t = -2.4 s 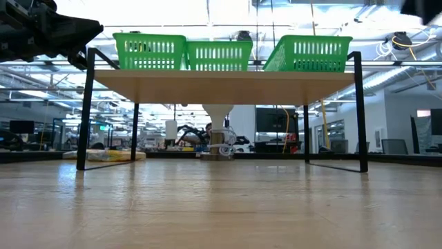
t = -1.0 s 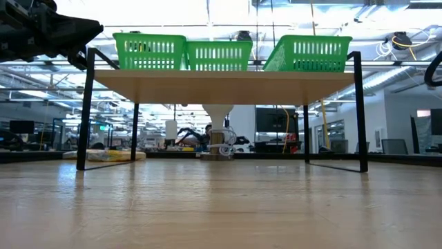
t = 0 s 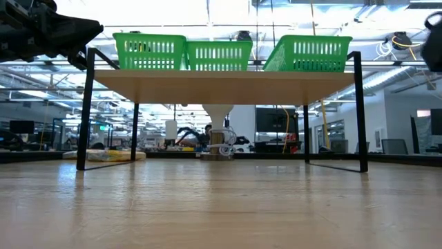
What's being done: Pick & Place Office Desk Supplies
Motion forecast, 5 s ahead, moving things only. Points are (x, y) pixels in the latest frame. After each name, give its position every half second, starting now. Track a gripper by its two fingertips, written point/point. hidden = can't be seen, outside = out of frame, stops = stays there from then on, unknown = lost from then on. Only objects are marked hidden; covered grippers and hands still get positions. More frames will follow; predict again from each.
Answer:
green coil wristband: hidden hidden hidden (225, 1) (221, 24) hidden hidden hidden hidden hidden hidden
robot's right gripper: outside (392, 36)/(391, 36) outside outside (222, 35)/(222, 35) (227, 35)/(227, 38) (237, 52)/(236, 53) (243, 49)/(242, 49) outside/(270, 5) outside outside

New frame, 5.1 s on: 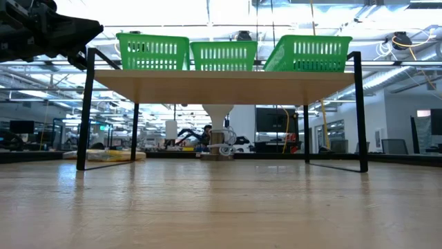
orange coil wristband: hidden hidden hidden hidden hidden hidden hidden (400, 3) hidden (228, 20) (226, 54)
robot's right gripper: outside outside outside outside outside outside outside outside outside (231, 29)/(231, 30) (234, 26)/(236, 30)

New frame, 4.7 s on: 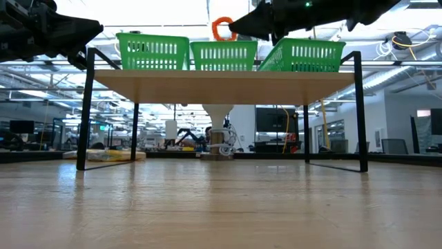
orange coil wristband: (224, 30) (227, 70) stops
robot's right gripper: (232, 29)/(233, 29) (238, 18)/(240, 24) outside outside outside outside outside outside outside outside outside

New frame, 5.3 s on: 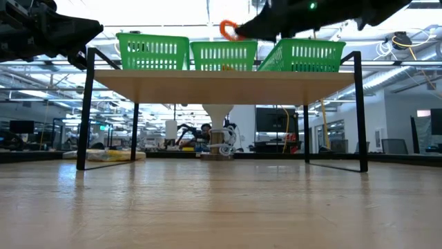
orange coil wristband: (232, 31) (237, 39) (240, 46) (234, 47) (235, 52) (235, 56) stops
robot's right gripper: (238, 32)/(239, 33) (238, 32)/(241, 34) (238, 32)/(241, 35) (237, 35)/(242, 39) (239, 25)/(244, 30) outside outside outside outside outside outside

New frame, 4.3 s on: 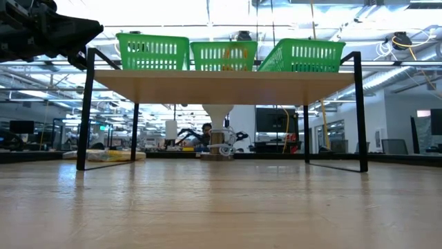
purple coil wristband: hidden hidden (388, 123) (256, 21) (217, 12) (217, 32) (218, 44) hidden hidden hidden hidden
robot's right gripper: outside outside (359, 114)/(358, 114) (252, 4)/(252, 4) (225, 3)/(225, 3) (223, 28)/(223, 28) (225, 34)/(228, 37) outside outside/(335, 8) (342, 45)/(338, 57) (356, 39)/(341, 53)

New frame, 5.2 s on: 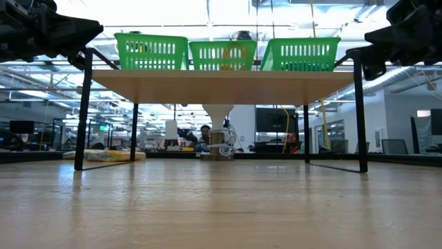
robot's left gripper: (101, 27)/(98, 24) (101, 27)/(98, 24) (101, 27)/(98, 24) (101, 27)/(98, 24) (101, 19)/(98, 15) (109, 31)/(108, 28) (94, 43)/(105, 35) (100, 73)/(116, 72) (101, 106)/(117, 106) (89, 126)/(105, 130) (79, 138)/(94, 146)
robot's right gripper: (362, 42)/(346, 55) (361, 57)/(347, 66) (356, 68)/(342, 76) (355, 79)/(341, 85) stops

